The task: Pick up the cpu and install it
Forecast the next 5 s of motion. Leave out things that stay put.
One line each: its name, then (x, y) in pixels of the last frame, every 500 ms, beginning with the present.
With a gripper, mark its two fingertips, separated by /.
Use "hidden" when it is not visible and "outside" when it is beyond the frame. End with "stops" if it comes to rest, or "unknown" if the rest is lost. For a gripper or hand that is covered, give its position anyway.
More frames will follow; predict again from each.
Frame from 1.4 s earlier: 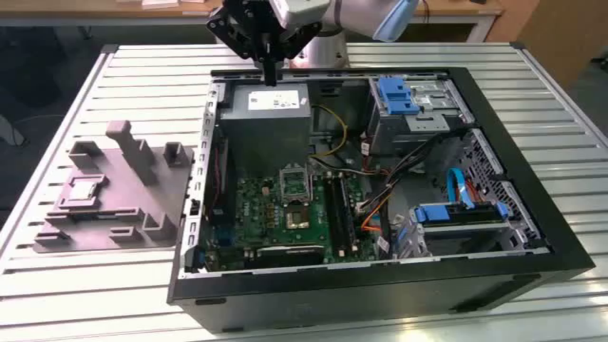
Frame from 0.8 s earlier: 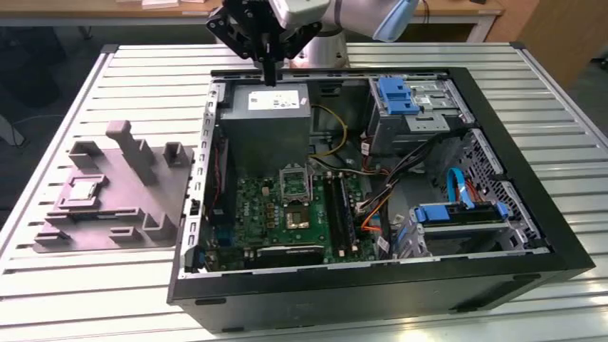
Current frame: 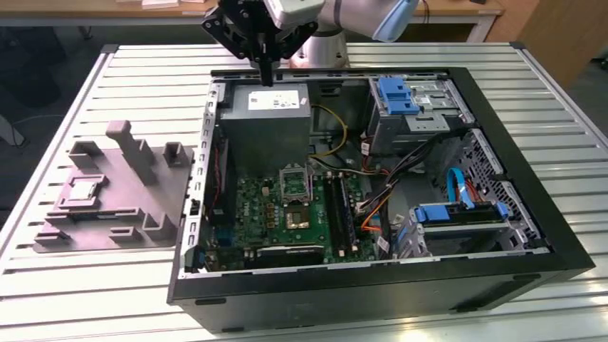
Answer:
gripper: (269, 87)/(269, 87) (268, 87)/(267, 87) (266, 87)/(266, 87) (265, 87)/(264, 87) (264, 87)/(263, 87) (262, 87)/(262, 87) (261, 87)/(261, 87) (260, 87)/(260, 87) stops

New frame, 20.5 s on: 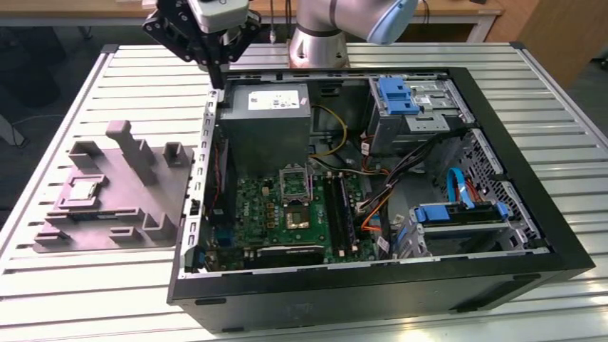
gripper: (221, 91)/(221, 91) (218, 91)/(218, 91) (215, 91)/(215, 91) (213, 91)/(212, 91) (210, 91)/(210, 91) (209, 92)/(208, 92) (207, 92)/(206, 92) (206, 92)/(206, 92) (205, 92)/(205, 92) (200, 92)/(200, 92) (199, 92)/(199, 92)

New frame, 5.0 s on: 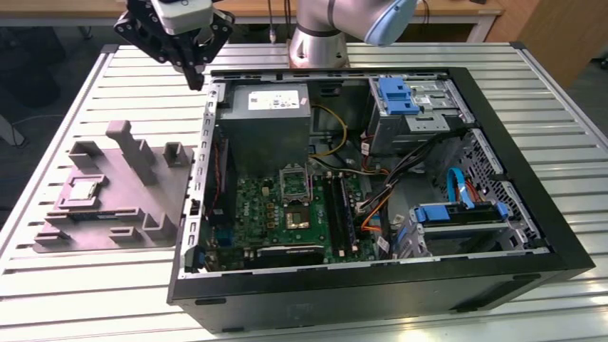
gripper: (199, 92)/(199, 92) (198, 92)/(198, 92) (197, 92)/(197, 92) (196, 93)/(196, 93) (192, 93)/(191, 93) (191, 93)/(190, 93) (189, 93)/(189, 93) (188, 93)/(188, 93) (187, 93)/(186, 93) stops

